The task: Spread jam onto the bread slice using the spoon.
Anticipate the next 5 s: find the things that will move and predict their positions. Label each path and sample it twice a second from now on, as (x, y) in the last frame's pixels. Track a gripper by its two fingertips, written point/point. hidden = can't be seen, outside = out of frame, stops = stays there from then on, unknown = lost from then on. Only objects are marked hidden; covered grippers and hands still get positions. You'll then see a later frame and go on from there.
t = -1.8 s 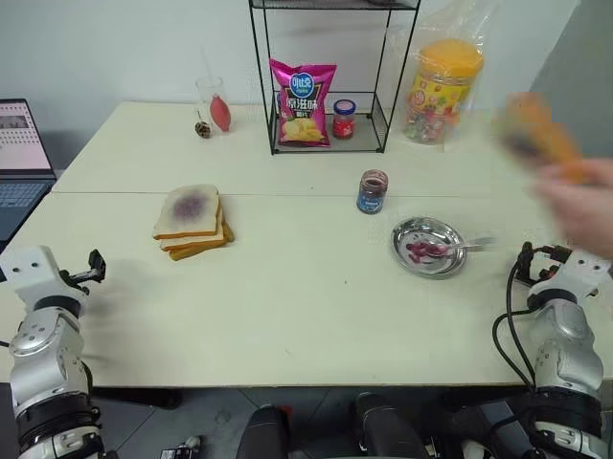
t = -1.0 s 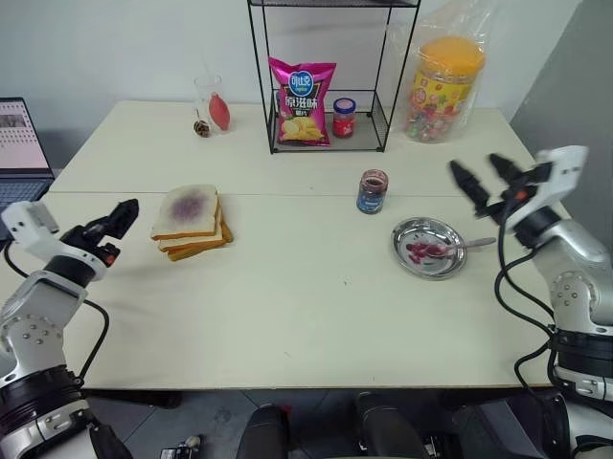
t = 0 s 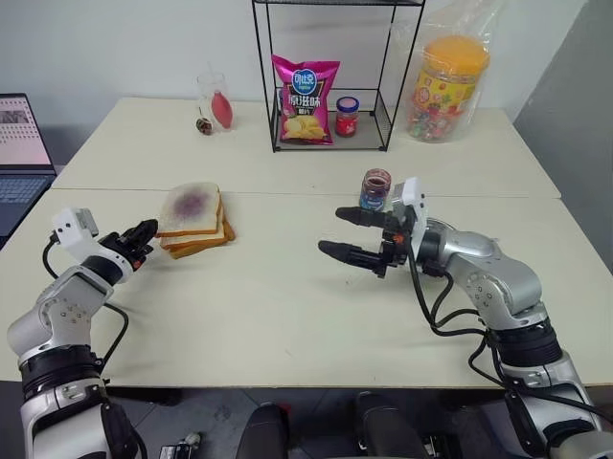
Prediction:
purple-stained bread slice: (189, 210) (189, 210) (189, 210) (189, 210) (188, 207) (182, 187) (252, 226) (312, 262) (323, 259) (327, 258) (321, 258)
clear plastic spoon: (458, 246) (458, 246) (458, 246) (458, 246) (458, 246) hidden hidden (466, 248) (471, 251) (469, 250) (463, 247)
left gripper: (156, 221)/(156, 229) (152, 227)/(153, 236) (161, 226)/(159, 237) (171, 225)/(166, 238) (162, 220)/(161, 226) (161, 181)/(159, 186) (227, 225)/(226, 229) (278, 269)/(278, 273) (274, 259)/(280, 273) (293, 229)/(302, 261) (329, 209)/(336, 254)
right gripper: (318, 245)/(335, 211) (320, 236)/(338, 205) (319, 235)/(337, 205) (317, 235)/(336, 206) (318, 234)/(338, 205) (321, 237)/(339, 206) (337, 250)/(355, 217) (354, 257)/(373, 226) (379, 253)/(401, 229) (437, 255)/(450, 243) (480, 249)/(479, 237)

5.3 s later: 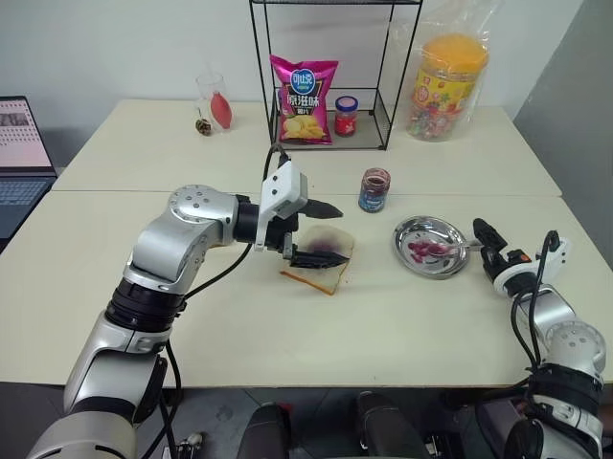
clear plastic spoon: (460, 246) (460, 246) (460, 238) (422, 144) (392, 150) (384, 167) (386, 166) stops
left gripper: (344, 214)/(350, 260) (339, 213)/(345, 259) (334, 212)/(341, 257) (312, 184)/(333, 219) (301, 183)/(325, 217) (301, 184)/(325, 220) (300, 184)/(324, 219) (299, 182)/(323, 216) stops
right gripper: (480, 237)/(476, 219) (473, 237)/(470, 222) (474, 225)/(473, 217) (436, 116)/(438, 108) (391, 125)/(391, 119) (378, 145)/(378, 139) (386, 145)/(386, 139) (397, 146)/(398, 139) (386, 144)/(388, 138) (382, 143)/(383, 137) (391, 146)/(392, 140)

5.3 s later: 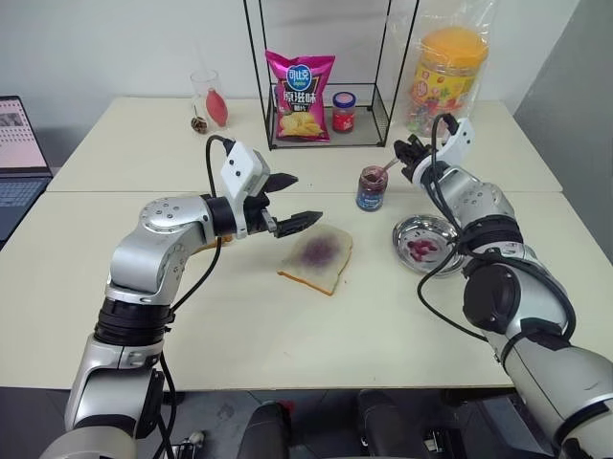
clear plastic spoon: (391, 164) (392, 164) (394, 164) (402, 152) (387, 143) (338, 193) (314, 232) (313, 232) (312, 232) (328, 232) (348, 229)
left gripper: (299, 179)/(323, 213) (299, 178)/(323, 214) (300, 178)/(324, 214) (300, 177)/(323, 213) (279, 185)/(302, 220) (247, 243)/(268, 280) (236, 270)/(259, 307) (242, 264)/(264, 302) (249, 258)/(269, 297) (250, 255)/(270, 294) (251, 253)/(270, 292)
right gripper: (396, 148)/(397, 142) (398, 147)/(399, 141) (401, 146)/(402, 140) (414, 135)/(416, 128) (403, 122)/(405, 115) (342, 167)/(343, 161) (307, 205)/(309, 201) (307, 206)/(309, 202) (307, 206)/(309, 203) (324, 208)/(326, 203) (346, 205)/(348, 200)

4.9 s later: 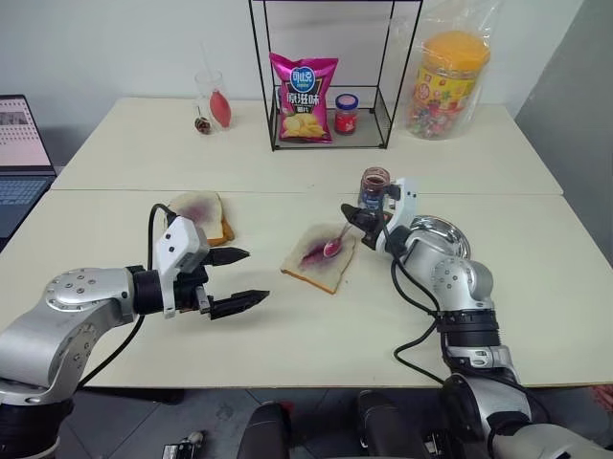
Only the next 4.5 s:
clear plastic spoon: (343, 232) (326, 223) (325, 231) (338, 225) (370, 209) (427, 197) (442, 214) (457, 231) (461, 241) (459, 245)
left gripper: (251, 253)/(270, 293) (251, 253)/(270, 292) (251, 254)/(270, 293) (253, 249)/(270, 289) (275, 232)/(286, 275) (321, 217)/(324, 263) (337, 218)/(341, 263) (353, 220)/(357, 264) (357, 218)/(362, 261) (354, 214)/(360, 258)
right gripper: (341, 208)/(343, 204) (324, 200)/(326, 195) (323, 207)/(325, 202) (337, 200)/(339, 195) (372, 183)/(374, 177) (433, 171)/(436, 165) (450, 192)/(453, 185) (467, 213)/(469, 206) (475, 226)/(478, 215) (481, 233)/(483, 215)

